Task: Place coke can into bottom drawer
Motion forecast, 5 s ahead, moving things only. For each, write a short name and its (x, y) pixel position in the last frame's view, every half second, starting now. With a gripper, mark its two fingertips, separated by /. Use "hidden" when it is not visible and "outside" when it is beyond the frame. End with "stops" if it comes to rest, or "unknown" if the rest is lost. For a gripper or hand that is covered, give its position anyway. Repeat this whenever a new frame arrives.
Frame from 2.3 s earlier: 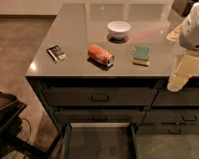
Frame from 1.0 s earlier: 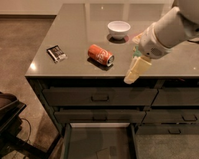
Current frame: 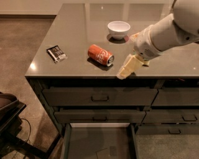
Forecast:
red coke can: (101, 55) (101, 55) (101, 55) (101, 55) (101, 55) (101, 55) (99, 54) (99, 54) (102, 57) (109, 64) (118, 83)
robot gripper with yellow fingers: (119, 77)/(131, 38) (108, 70)/(118, 35) (91, 65)/(101, 35) (92, 66)/(102, 36) (93, 66)/(102, 38) (93, 66)/(103, 42) (95, 62)/(99, 47) (95, 61)/(99, 48) (98, 63)/(102, 50) (104, 70)/(110, 56) (111, 89)/(121, 73)

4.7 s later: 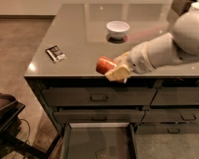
red coke can: (112, 69) (119, 85) (123, 91) (120, 107) (113, 135) (112, 139) (111, 140) (112, 143) (109, 147) stops
robot gripper with yellow fingers: (107, 76)/(114, 61) (113, 91)/(122, 75) (117, 97)/(126, 82) (113, 113)/(123, 99) (107, 140)/(117, 128) (105, 143)/(115, 133) (105, 144)/(114, 134) (106, 146)/(115, 138) (104, 149)/(113, 143) (105, 149)/(113, 143) (106, 148)/(113, 144)

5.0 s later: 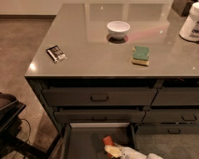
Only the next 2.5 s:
red coke can: (110, 147) (110, 145) (110, 144) (109, 144) (109, 145) (99, 152)

